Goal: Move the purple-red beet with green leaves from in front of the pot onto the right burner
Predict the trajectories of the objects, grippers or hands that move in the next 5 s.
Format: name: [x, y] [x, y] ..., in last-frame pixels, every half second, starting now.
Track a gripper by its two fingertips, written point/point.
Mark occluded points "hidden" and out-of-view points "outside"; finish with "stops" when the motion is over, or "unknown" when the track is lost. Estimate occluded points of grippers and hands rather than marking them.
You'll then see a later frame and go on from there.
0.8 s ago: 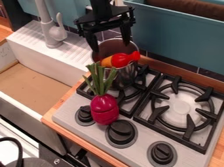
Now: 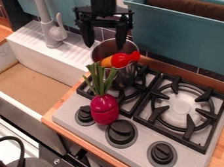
purple-red beet with green leaves: [103, 99] [103, 99] [103, 99] [103, 100] [103, 101] [121, 96] [139, 95] [159, 100] [176, 100] [181, 96] [184, 93]
robot gripper: [89, 47]/[119, 49] [89, 60]/[118, 69] [90, 72]/[116, 89] [93, 78]/[109, 88] [97, 83]/[103, 86] [116, 76]/[122, 78] [136, 73]/[142, 74] [157, 76]/[163, 78] [175, 76]/[182, 77] [180, 73]/[187, 74] [180, 69]/[191, 71]

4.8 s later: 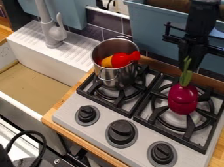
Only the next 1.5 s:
robot gripper: [183, 71]/[190, 72] [176, 65]/[191, 69] [168, 60]/[192, 66] [160, 54]/[192, 63]

